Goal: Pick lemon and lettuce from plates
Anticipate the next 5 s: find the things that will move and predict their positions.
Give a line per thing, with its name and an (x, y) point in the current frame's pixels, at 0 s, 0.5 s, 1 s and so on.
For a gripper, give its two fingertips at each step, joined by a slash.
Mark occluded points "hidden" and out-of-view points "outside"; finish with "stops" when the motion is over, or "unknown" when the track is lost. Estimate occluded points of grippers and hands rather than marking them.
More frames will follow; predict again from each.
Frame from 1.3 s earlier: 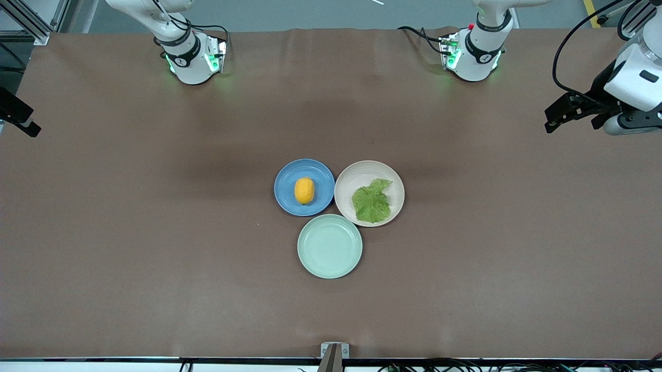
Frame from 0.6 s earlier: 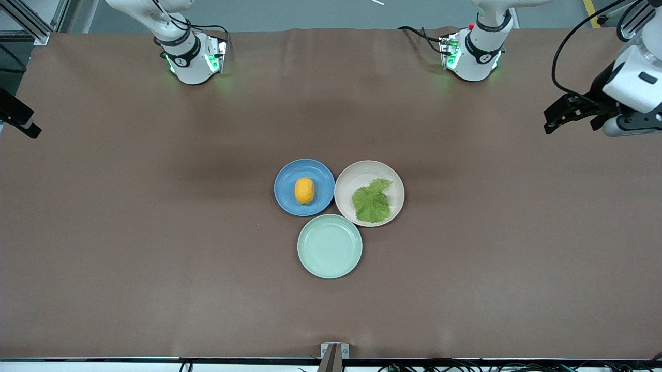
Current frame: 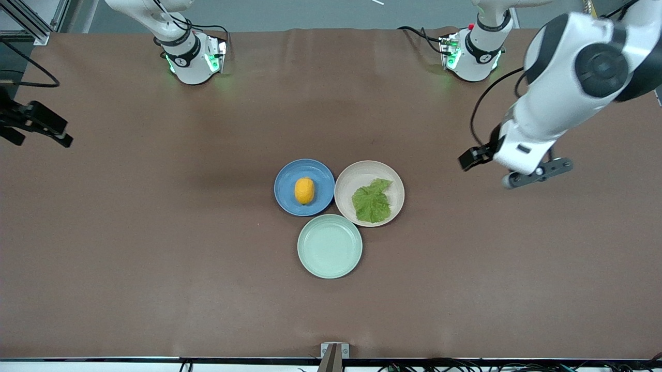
yellow lemon: (304, 191) (304, 191) (304, 191) (304, 191) (304, 191) (304, 191) (299, 187) (220, 185) (125, 200) (135, 206) (146, 208)
green lettuce leaf: (372, 202) (372, 202) (372, 202) (372, 202) (372, 202) (372, 202) (378, 205) (428, 215) (475, 222) (477, 232) (477, 237)
robot's left gripper: (469, 166)/(503, 156) (403, 190)/(428, 171) (378, 204)/(395, 182) (374, 208)/(383, 189) (375, 207)/(382, 191) (377, 203)/(380, 196) (380, 205)/(381, 204) (436, 213)/(436, 212) (487, 223)/(488, 222) (483, 230)/(485, 225) (506, 241)/(521, 220)
robot's right gripper: (22, 141)/(66, 143) (132, 153)/(172, 152) (243, 179)/(275, 181) (281, 187)/(309, 190) (290, 188)/(316, 191) (298, 188)/(319, 190) (298, 186)/(315, 188) (216, 174)/(237, 175) (116, 194)/(136, 193) (129, 200)/(147, 200) (139, 207)/(156, 206)

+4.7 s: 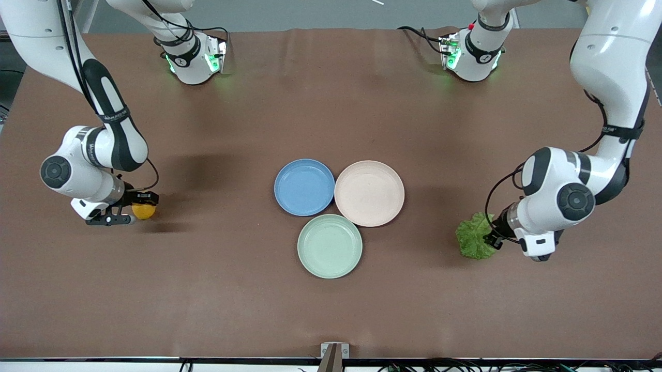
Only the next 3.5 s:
robot's left gripper: (487, 239)/(495, 225) (525, 232)/(549, 210) (546, 202)/(584, 189) (567, 154)/(611, 147) (561, 122)/(606, 117) (556, 120)/(600, 115) stops
robot's right gripper: (136, 204)/(153, 203) (139, 207)/(156, 207) (118, 202)/(146, 201) (93, 158)/(127, 160) (47, 141)/(88, 144) (4, 138)/(48, 143) outside/(39, 141) outside/(40, 142)

